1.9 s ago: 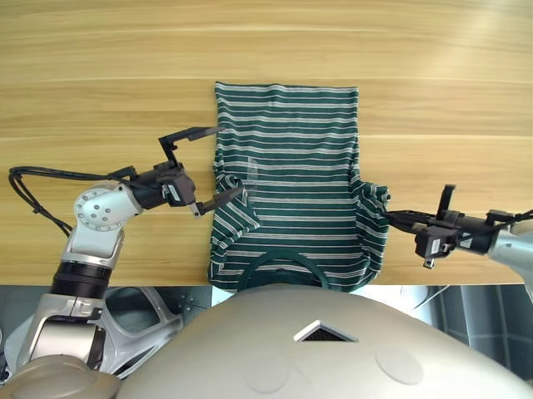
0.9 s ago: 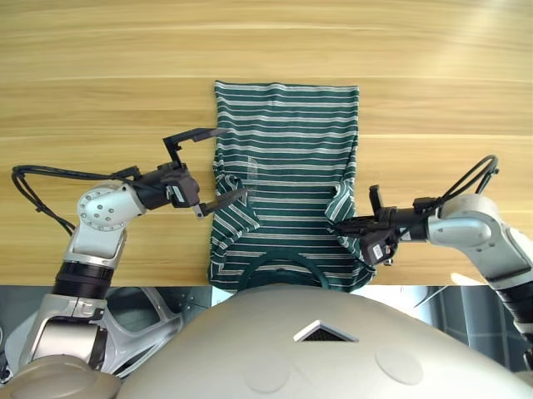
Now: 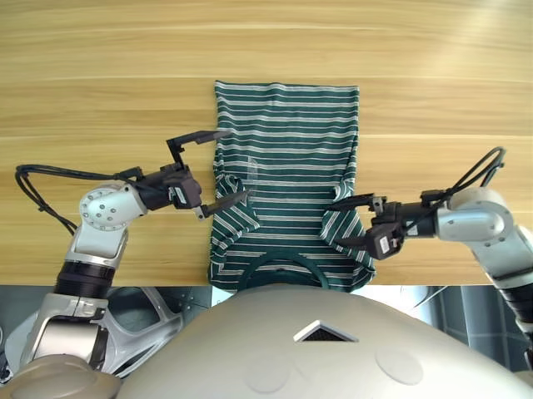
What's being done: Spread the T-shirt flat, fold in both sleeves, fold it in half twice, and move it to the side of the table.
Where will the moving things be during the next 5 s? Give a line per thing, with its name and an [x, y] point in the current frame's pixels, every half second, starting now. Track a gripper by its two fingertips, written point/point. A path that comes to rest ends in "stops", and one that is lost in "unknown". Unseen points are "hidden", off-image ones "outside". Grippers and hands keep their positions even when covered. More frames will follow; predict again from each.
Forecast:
green striped T-shirt: [287, 187] [287, 187] [288, 182] [286, 163] [283, 156] [283, 157] [283, 158] [283, 158] [283, 158] [284, 161] [287, 167]
left gripper: [233, 132]/[252, 190] [225, 165]/[228, 216] [236, 164]/[237, 212] [223, 142]/[230, 191] [208, 131]/[221, 185] [203, 146]/[214, 202] [212, 189]/[215, 238] [222, 202]/[219, 249] [228, 206]/[223, 248] [227, 217]/[222, 247] [222, 227]/[218, 246]
right gripper: [325, 207]/[332, 241] [332, 197]/[342, 244] [325, 187]/[331, 233] [332, 162]/[333, 211] [354, 140]/[347, 192] [373, 144]/[363, 197] [366, 182]/[364, 231] [358, 209]/[360, 245] [356, 221]/[358, 238] [361, 228]/[362, 233] [367, 236]/[368, 241]

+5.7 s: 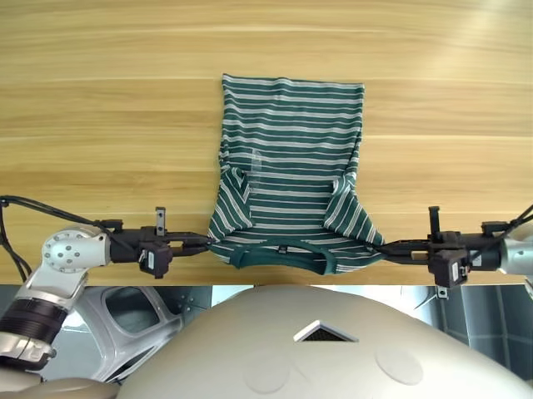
green striped T-shirt: [291, 177] [292, 160] [289, 135] [289, 130] [291, 127] [288, 127] [287, 127] [287, 129] [287, 130] [286, 151] [284, 178]
left gripper: [214, 240]/[212, 245] [201, 177]/[201, 183] [207, 99]/[208, 105] [220, 83]/[221, 89] [227, 93]/[229, 99] [201, 34]/[221, 54] [190, 22]/[218, 47] [190, 40]/[217, 66] [189, 59]/[217, 84] [192, 64]/[219, 89] [195, 66]/[221, 90]
right gripper: [376, 248]/[377, 253] [389, 178]/[390, 183] [377, 113]/[377, 118] [369, 92]/[364, 103] [372, 79]/[360, 98] [385, 77]/[358, 115] [380, 77]/[350, 124] [363, 78]/[338, 127] [346, 79]/[326, 131] [320, 104]/[308, 154] [291, 135]/[289, 183]

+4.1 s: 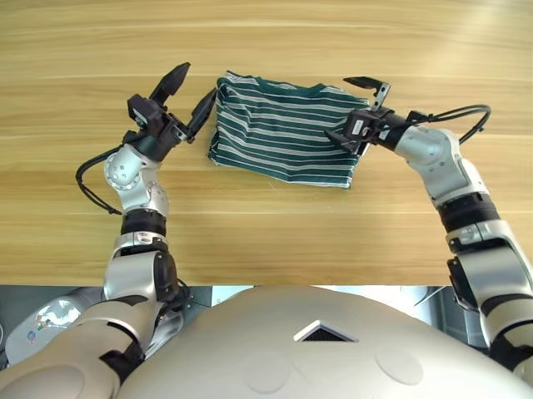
green striped T-shirt: [286, 131] [285, 157] [284, 183] [282, 198] [278, 169] [275, 152] [275, 152] [265, 163] [262, 172] [261, 180] [261, 181]
left gripper: [189, 62]/[217, 88] [192, 64]/[219, 89] [196, 66]/[222, 90] [199, 68]/[225, 92] [202, 71]/[227, 96] [204, 72]/[230, 99] [208, 74]/[233, 100] [212, 76]/[237, 102] [210, 101]/[230, 131] [206, 131]/[220, 167] [202, 190]/[204, 219]
right gripper: [343, 79]/[324, 131] [314, 110]/[304, 160] [285, 141]/[285, 188] [266, 160]/[268, 204] [286, 132]/[265, 171] [307, 113]/[266, 147] [340, 77]/[307, 118] [324, 93]/[306, 140] [332, 126]/[318, 176] [350, 160]/[338, 213] [326, 206]/[329, 255]

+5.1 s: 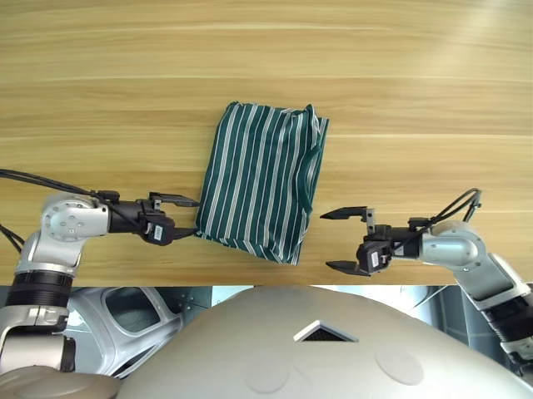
green striped T-shirt: [261, 181] [261, 183] [263, 182] [271, 178] [271, 178] [271, 178] [271, 179] [271, 180] [271, 182] [271, 183] [274, 192]
left gripper: [201, 204]/[200, 230] [212, 220]/[207, 245] [237, 218]/[228, 244] [258, 224]/[250, 249] [248, 209]/[247, 239] [203, 220]/[198, 247] [227, 210]/[220, 244] [232, 217]/[226, 244] [232, 229]/[228, 246] [232, 240]/[230, 247] [233, 247]/[231, 252]
right gripper: [320, 216]/[326, 263] [302, 209]/[307, 255] [303, 210]/[309, 256] [305, 206]/[313, 254] [306, 204]/[315, 252] [317, 207]/[321, 253] [315, 208]/[319, 255] [315, 217]/[318, 252] [315, 227]/[317, 249] [316, 237]/[317, 245] [326, 242]/[327, 247]

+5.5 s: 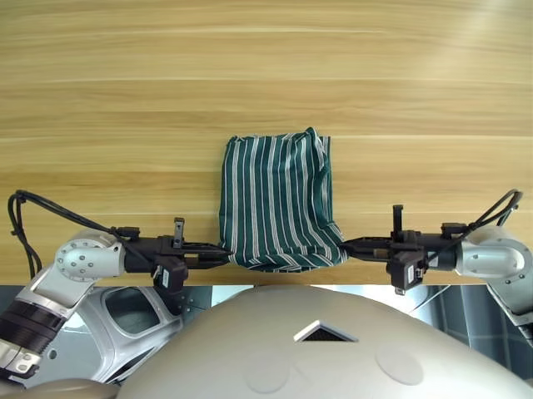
green striped T-shirt: [279, 203] [279, 177] [274, 159] [274, 145] [276, 142] [261, 125] [261, 124] [261, 125] [261, 126] [276, 151] [283, 165]
left gripper: [233, 253]/[232, 259] [230, 176]/[230, 183] [232, 126]/[233, 132] [241, 116]/[242, 121] [251, 116]/[252, 121] [194, 90]/[225, 109] [210, 54]/[230, 75] [223, 64]/[236, 78] [237, 75]/[242, 82] [255, 123]/[256, 127] [280, 156]/[280, 159]
right gripper: [340, 244]/[341, 249] [343, 184]/[343, 189] [332, 147]/[332, 152] [323, 134]/[322, 139] [322, 126]/[318, 136] [362, 102]/[333, 122] [352, 58]/[316, 102] [317, 87]/[295, 114] [281, 116]/[275, 126] [282, 154]/[282, 158] [289, 169]/[290, 173]

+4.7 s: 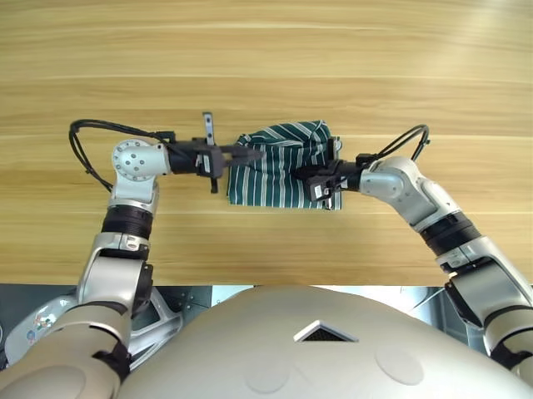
green striped T-shirt: [286, 167] [281, 164] [279, 163] [277, 161] [278, 169] [282, 173] [298, 171] [377, 160] [456, 150] [474, 148] [476, 148]
left gripper: [263, 152]/[263, 156] [291, 158]/[291, 161] [288, 139]/[288, 142] [285, 120]/[285, 123] [270, 84]/[271, 88] [217, 37]/[221, 41] [189, 59]/[193, 62] [182, 68]/[186, 70] [175, 77]/[180, 79] [169, 82]/[173, 83] [163, 85]/[166, 87]
right gripper: [292, 171]/[293, 175] [287, 168]/[288, 172] [284, 168]/[285, 172] [281, 168]/[282, 172] [285, 172]/[286, 176] [285, 168]/[285, 172] [276, 161]/[275, 164] [375, 145]/[373, 147] [475, 129]/[471, 130] [448, 96]/[444, 97] [390, 58]/[387, 60]

